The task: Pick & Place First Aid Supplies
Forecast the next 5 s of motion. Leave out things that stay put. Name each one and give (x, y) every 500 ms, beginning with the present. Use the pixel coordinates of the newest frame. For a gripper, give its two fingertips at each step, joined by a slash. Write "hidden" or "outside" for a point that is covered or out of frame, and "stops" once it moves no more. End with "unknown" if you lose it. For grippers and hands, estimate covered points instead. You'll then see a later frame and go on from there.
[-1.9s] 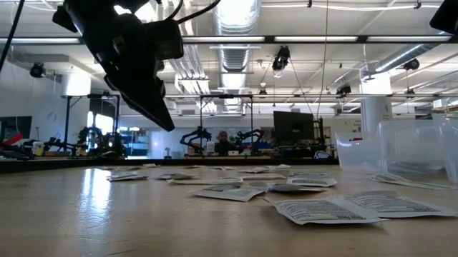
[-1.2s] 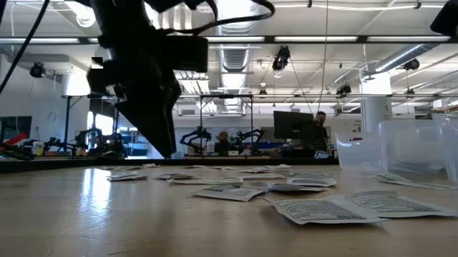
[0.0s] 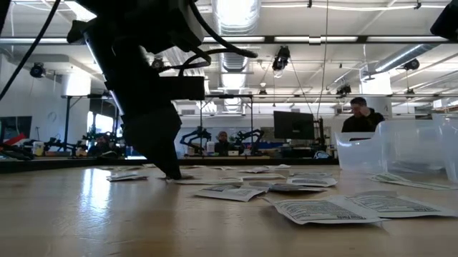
white packet with dark label: (175, 176) (174, 174) (198, 140) (243, 78) (282, 14) (322, 0) (335, 1) (344, 3) (360, 23) (373, 63) (369, 65)
robot's left gripper: (167, 184)/(169, 191) (159, 195)/(159, 195) (185, 148)/(185, 148) (241, 74)/(241, 74) outside outside outside outside (328, 4)/(329, 1) (294, 68)/(299, 59) (255, 77)/(258, 73)
robot's right gripper: outside outside outside outside outside outside outside outside (360, 5)/(360, 5) (372, 67)/(372, 67) (365, 54)/(365, 54)

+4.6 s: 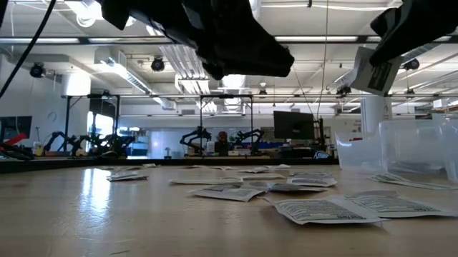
white packet with dark label: (376, 71) (368, 63) (386, 98) (387, 119) (384, 131) (381, 143) (379, 151) stops
robot's left gripper: (287, 72)/(291, 64) (245, 77)/(249, 75) (216, 92)/(217, 91) (216, 93)/(218, 92) (215, 93)/(217, 92) (215, 94)/(217, 93) (203, 103)/(203, 100) (200, 107)/(199, 103) (199, 108)/(198, 104) (186, 129)/(184, 126) (185, 130)/(183, 127)
robot's right gripper: (371, 64)/(371, 64) (363, 57)/(363, 57) (380, 92)/(380, 92) (380, 118)/(380, 118) (387, 131)/(387, 131) (386, 125)/(388, 125) (382, 87)/(385, 92) (392, 32)/(388, 46) (382, 39)/(371, 52) (395, 101)/(375, 102) (391, 139)/(373, 137)

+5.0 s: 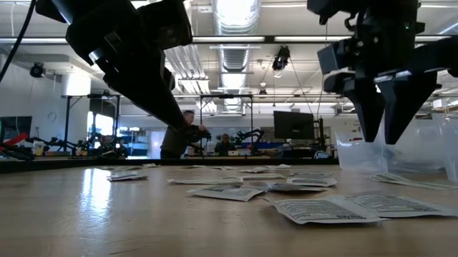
long white printed wrapper: (411, 181) (410, 180) (409, 179) (409, 181) (408, 178) (405, 175) (404, 160) (418, 112) (445, 53) hidden hidden
robot's right gripper: (391, 142)/(373, 140) (392, 174)/(374, 169) (393, 173)/(377, 171) (394, 171)/(376, 171) (392, 175)/(374, 174) (390, 183)/(378, 182) (382, 177)/(382, 177) (396, 102)/(396, 102) (443, 53)/(443, 53) outside outside

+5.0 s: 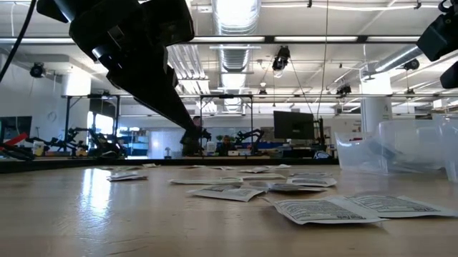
white packet with fine print: (292, 188) (292, 188) (292, 188) (292, 188) (289, 186) (283, 183) (279, 181) (284, 131) (318, 69) (339, 25) (340, 21)
white square wipe packet: (228, 193) (228, 193) (228, 193) (228, 193) (238, 193) (249, 190) stops
small white printed sachet: (312, 181) (312, 181) (312, 181) (312, 181) (314, 181) (321, 178) stops
robot's left gripper: (190, 126)/(188, 123) (204, 113)/(199, 107) (263, 91)/(256, 90) (286, 153)/(280, 167) (274, 183)/(269, 198) (264, 193)/(262, 199) (263, 194)/(263, 194) (267, 134)/(267, 134) (300, 76)/(300, 76) (323, 31)/(323, 31) (326, 24)/(326, 24)
robot's right gripper: outside outside outside outside outside outside outside outside outside outside outside/(336, 3)

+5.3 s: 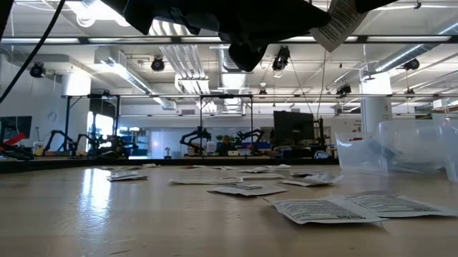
white packet with fine print: (341, 19) (351, 34) (363, 63) (373, 86) (384, 108) (391, 137) (392, 151) stops
robot's left gripper: (326, 23)/(326, 23) (323, 35)/(324, 32) (262, 92)/(267, 90) (204, 84)/(207, 84) (175, 95)/(179, 95) (159, 114)/(164, 115) (133, 137)/(141, 139) (122, 152)/(130, 154) (119, 160)/(127, 163) (114, 166)/(122, 169) (115, 171)/(116, 171)
robot's right gripper: (357, 12)/(343, 14) (359, 32)/(359, 32) (377, 70)/(377, 70) (363, 72)/(363, 72) (386, 104)/(386, 104) (387, 115)/(388, 113) (386, 113)/(386, 111) stops

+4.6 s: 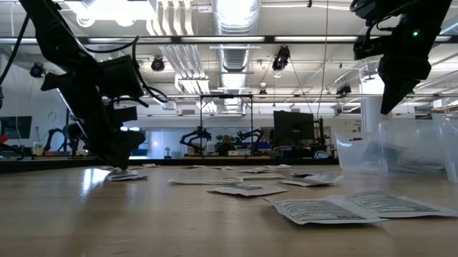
white wrapped bandage: (126, 168) (126, 168) (134, 168) (134, 168) (134, 168) (134, 168) (134, 168) (139, 168) (143, 159) (160, 130) (179, 97)
robot's left gripper: (113, 168)/(121, 171) (115, 172)/(116, 172) (130, 167)/(130, 167) (138, 154)/(138, 154) (136, 155)/(139, 157) (127, 167)/(135, 172) (116, 185)/(121, 189) (122, 187)/(122, 187) (138, 158)/(138, 158) (154, 132)/(154, 132) (174, 94)/(174, 94)
robot's right gripper: (384, 113)/(384, 111) (383, 113)/(384, 111) (383, 113)/(384, 111) (384, 113)/(384, 111) (384, 113)/(384, 112) (384, 113)/(384, 112) (383, 113)/(384, 112) (383, 113)/(384, 112) (392, 116)/(392, 115) (389, 103)/(389, 103) (381, 57)/(377, 61)

